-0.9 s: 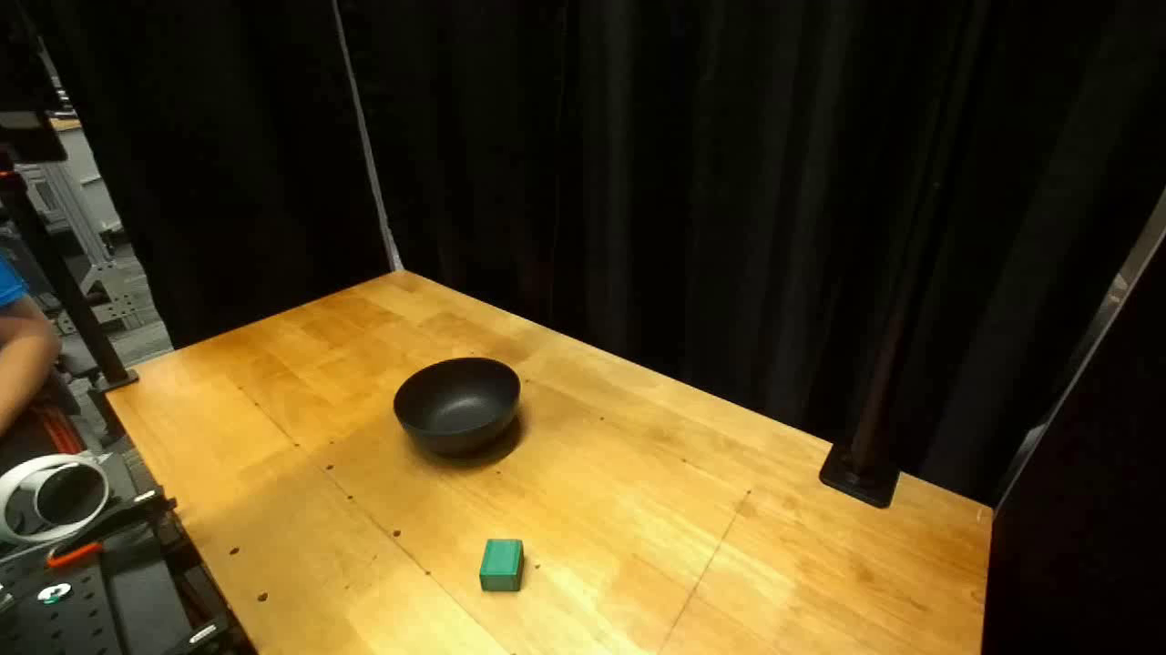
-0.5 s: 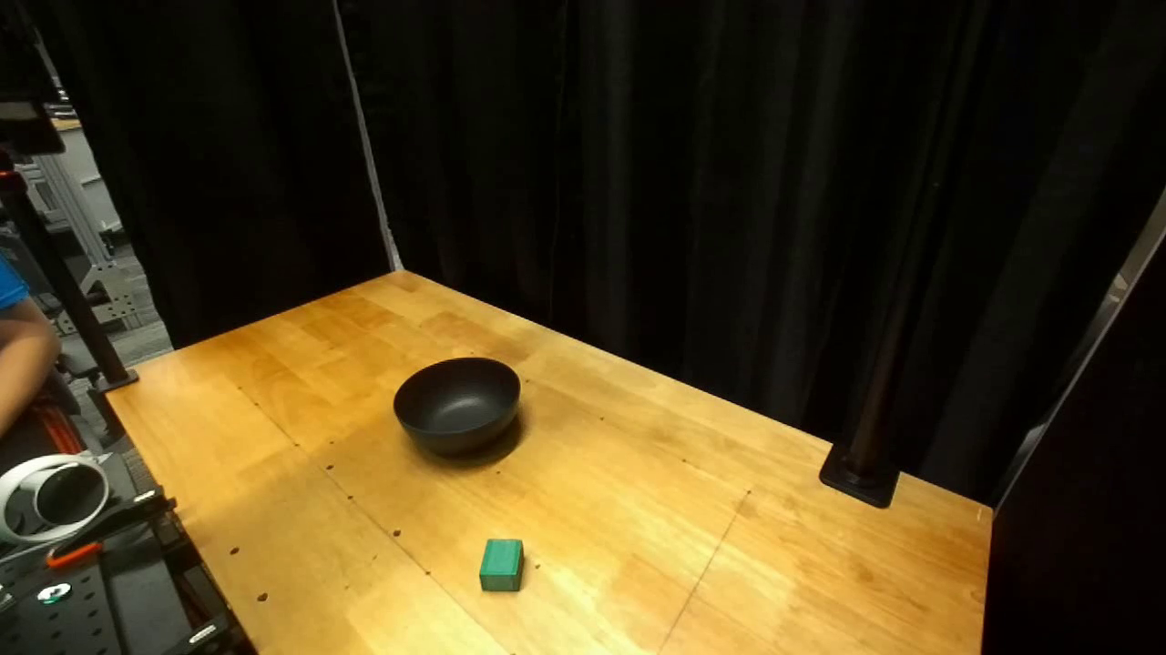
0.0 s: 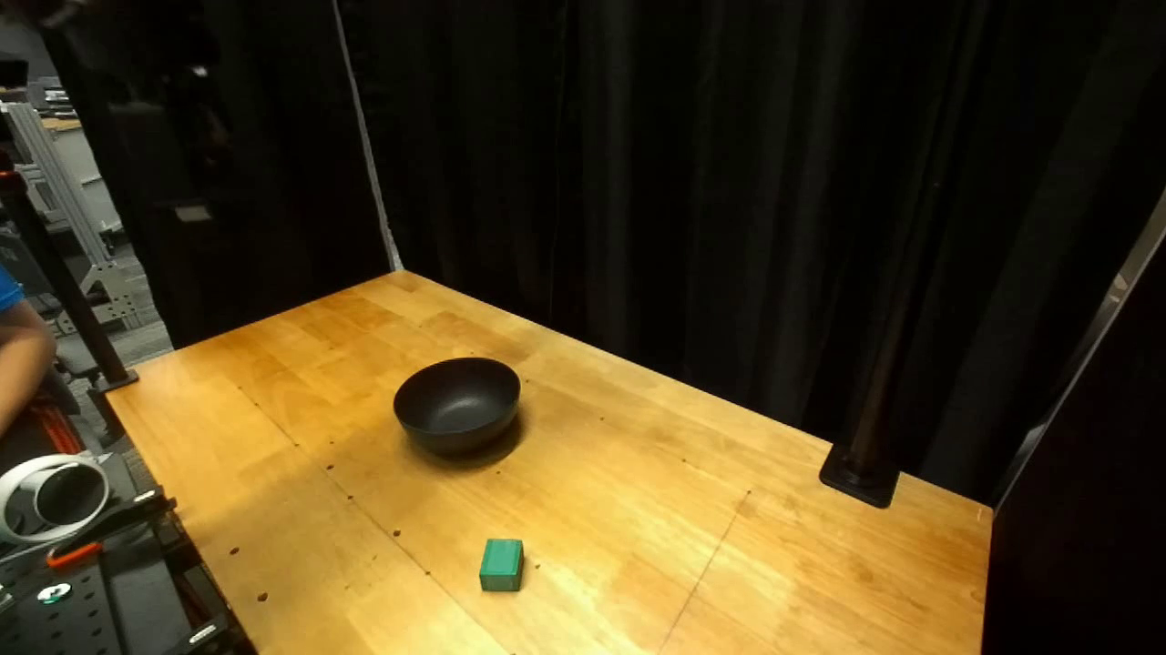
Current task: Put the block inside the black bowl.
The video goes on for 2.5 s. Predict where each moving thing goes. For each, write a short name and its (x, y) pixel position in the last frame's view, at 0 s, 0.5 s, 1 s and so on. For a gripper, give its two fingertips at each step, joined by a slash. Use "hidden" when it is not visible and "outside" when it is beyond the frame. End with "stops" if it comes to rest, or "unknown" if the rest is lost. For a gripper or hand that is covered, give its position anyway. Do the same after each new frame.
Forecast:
green block: (501, 564) (501, 564) (501, 564) (501, 564) (504, 558) (475, 454)
black robot gripper: (200, 240)/(237, 196) (349, 419)/(377, 360) (437, 519)/(457, 457) (478, 567)/(493, 515) (501, 580)/(510, 543) (471, 473)/(479, 447)

